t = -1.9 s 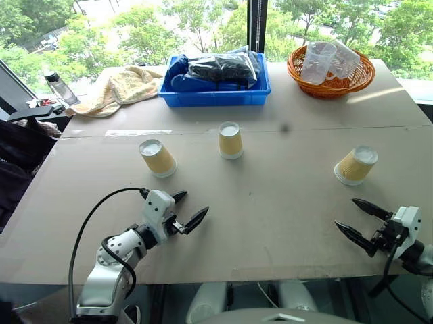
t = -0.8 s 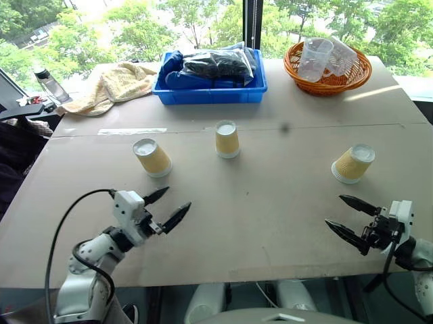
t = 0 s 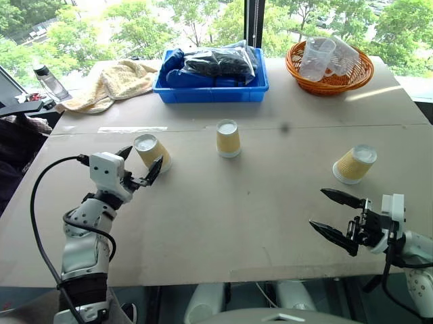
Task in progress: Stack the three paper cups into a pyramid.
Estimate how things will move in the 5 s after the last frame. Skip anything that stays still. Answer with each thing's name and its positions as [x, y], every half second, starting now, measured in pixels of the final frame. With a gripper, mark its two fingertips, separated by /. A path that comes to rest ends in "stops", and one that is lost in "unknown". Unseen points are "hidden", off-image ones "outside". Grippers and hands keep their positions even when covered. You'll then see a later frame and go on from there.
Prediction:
yellow paper cup: [154, 154] [154, 154] [157, 156] [212, 189] [218, 196] [208, 195] [199, 194] [196, 196] stops
yellow paper cup: [229, 139] [229, 139] [227, 139] [227, 138] [226, 139] [224, 139] [223, 139] [219, 139] [215, 139] [214, 139] [224, 137]
yellow paper cup: [355, 165] [355, 165] [354, 164] [353, 163] [352, 163] [351, 162] [348, 161] [345, 159] [342, 158] [341, 158] [345, 159]
left gripper: [133, 146]/[163, 155] [135, 136]/[166, 143] [140, 140]/[169, 143] [205, 168]/[225, 185] [212, 171]/[229, 194] [201, 167]/[217, 194] [180, 169]/[196, 196] [151, 168]/[168, 195] [122, 167]/[141, 193] [109, 161]/[130, 187] [114, 159]/[134, 185]
right gripper: [321, 190]/[309, 221] [321, 183]/[309, 214] [322, 179]/[309, 210] [323, 178]/[309, 208] [322, 176]/[308, 206] [320, 174]/[306, 203] [313, 162]/[294, 186] [270, 143]/[251, 164] [228, 123]/[208, 142] [217, 122]/[200, 138] [228, 123]/[213, 137]

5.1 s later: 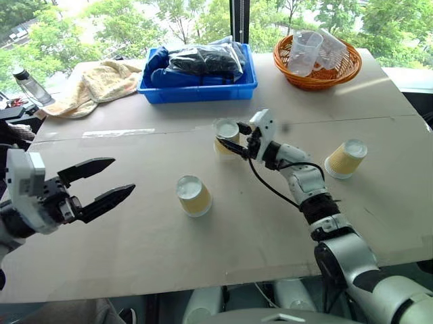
yellow paper cup: [227, 137] [227, 207] [225, 200] stops
yellow paper cup: [346, 159] [343, 157] [346, 159] [347, 159] [346, 158] [335, 153] [317, 146] [240, 158] [206, 175] stops
left gripper: [115, 159]/[135, 185] [133, 157]/[149, 184] [133, 157]/[149, 184] [156, 151]/[169, 179] [203, 147]/[209, 181] [208, 150]/[213, 183] [199, 153]/[205, 184] [163, 166]/[174, 194] [147, 173]/[161, 201] [152, 170]/[163, 200] [130, 159]/[137, 195]
right gripper: [231, 123]/[216, 137] [229, 184]/[221, 212] [226, 178]/[217, 206] [253, 157]/[240, 187] [347, 135]/[318, 150] [352, 136]/[324, 144] [329, 134]/[307, 141] [250, 142]/[231, 160] [210, 155]/[195, 180] [206, 156]/[192, 183] [205, 149]/[196, 184]

